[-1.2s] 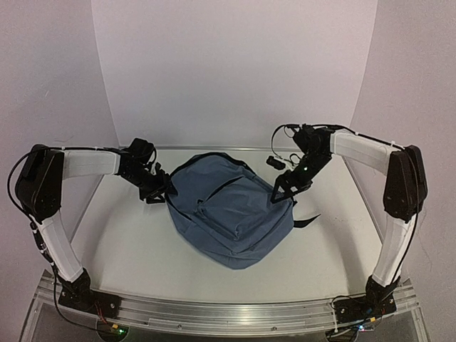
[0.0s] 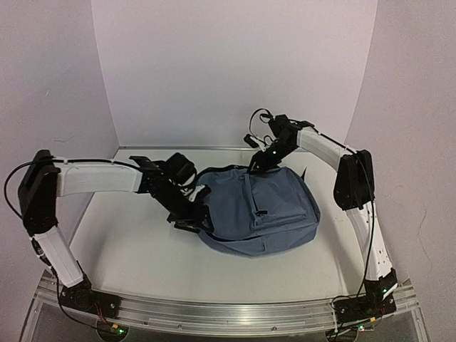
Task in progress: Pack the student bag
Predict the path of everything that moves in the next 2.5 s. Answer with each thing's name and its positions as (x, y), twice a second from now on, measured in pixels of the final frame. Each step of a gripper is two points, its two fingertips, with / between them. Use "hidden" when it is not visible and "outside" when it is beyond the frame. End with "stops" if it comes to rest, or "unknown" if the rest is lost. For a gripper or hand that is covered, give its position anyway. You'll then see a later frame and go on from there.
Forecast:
blue fabric backpack: (255, 211) (254, 211) (250, 216) (237, 217) (237, 213) (238, 208)
robot's left gripper: (200, 230)/(213, 229) (193, 170)/(210, 168) (201, 203)/(202, 203) (199, 240)/(208, 239) (195, 218)/(217, 210) (158, 144)/(180, 132)
robot's right gripper: (248, 173)/(254, 170) (272, 160)/(284, 155) (301, 213)/(311, 208) (261, 177)/(271, 172) (268, 162)/(284, 159) (299, 131)/(316, 133)

